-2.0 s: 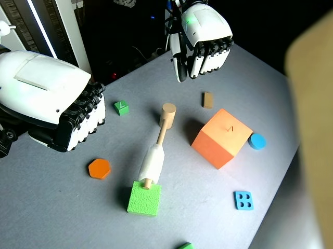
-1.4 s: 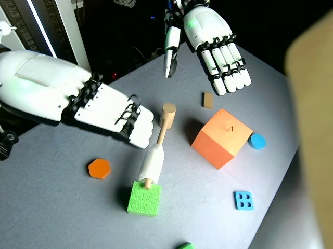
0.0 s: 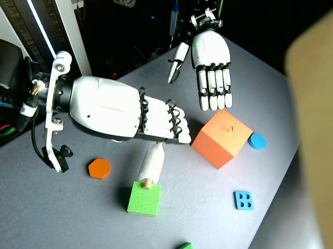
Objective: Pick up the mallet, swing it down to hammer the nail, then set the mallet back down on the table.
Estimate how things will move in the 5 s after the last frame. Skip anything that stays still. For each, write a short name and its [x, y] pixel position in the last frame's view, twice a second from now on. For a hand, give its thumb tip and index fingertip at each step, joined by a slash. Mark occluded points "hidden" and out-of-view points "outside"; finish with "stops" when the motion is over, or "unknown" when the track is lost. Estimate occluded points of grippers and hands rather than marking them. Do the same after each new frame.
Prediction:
left robot hand: [121, 138]/[182, 113] [112, 132]/[166, 107] [108, 139]/[159, 121] [126, 142]/[175, 132] [140, 146]/[186, 142] [149, 151]/[191, 151] [152, 152]/[193, 154] [149, 157]/[189, 161] [149, 156]/[187, 159] [152, 154]/[178, 157] [154, 152]/[170, 153]
right robot hand: [170, 82]/[204, 109] [174, 87]/[210, 113] [180, 88]/[216, 113] [180, 91]/[217, 115] [181, 94]/[218, 118] stops

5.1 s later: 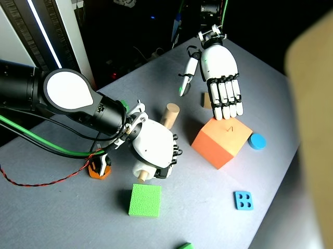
wooden mallet with white-wrapped handle: [156, 144] [153, 149] [151, 153] [149, 157] [194, 159] [217, 140] [202, 153] [182, 154] [153, 144] [157, 134] [159, 134]
left robot hand: [154, 151]/[168, 152] [151, 155]/[165, 155] [148, 158]/[163, 157] [146, 162]/[160, 160] [190, 162]/[206, 159] [216, 143]/[232, 139] [199, 156]/[212, 155] [179, 157]/[193, 156] [153, 147]/[165, 145] [159, 138]/[170, 138] [160, 137]/[173, 137]

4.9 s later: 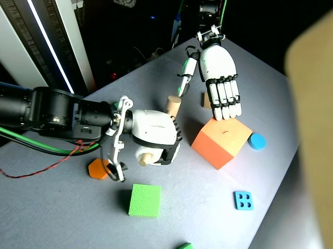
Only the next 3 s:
wooden mallet with white-wrapped handle: [159, 133] [161, 136] [165, 145] [169, 149] stops
left robot hand: [160, 136]/[171, 136] [161, 139]/[178, 139] [159, 142]/[186, 144] [157, 144]/[189, 148] [140, 154]/[182, 150] [128, 158]/[165, 154] [120, 160]/[149, 157]
right robot hand: [179, 96]/[219, 119] [176, 95]/[214, 122] [179, 89]/[220, 115] [176, 84]/[215, 113] [174, 83]/[212, 112] [171, 82]/[205, 112] [169, 82]/[199, 113]

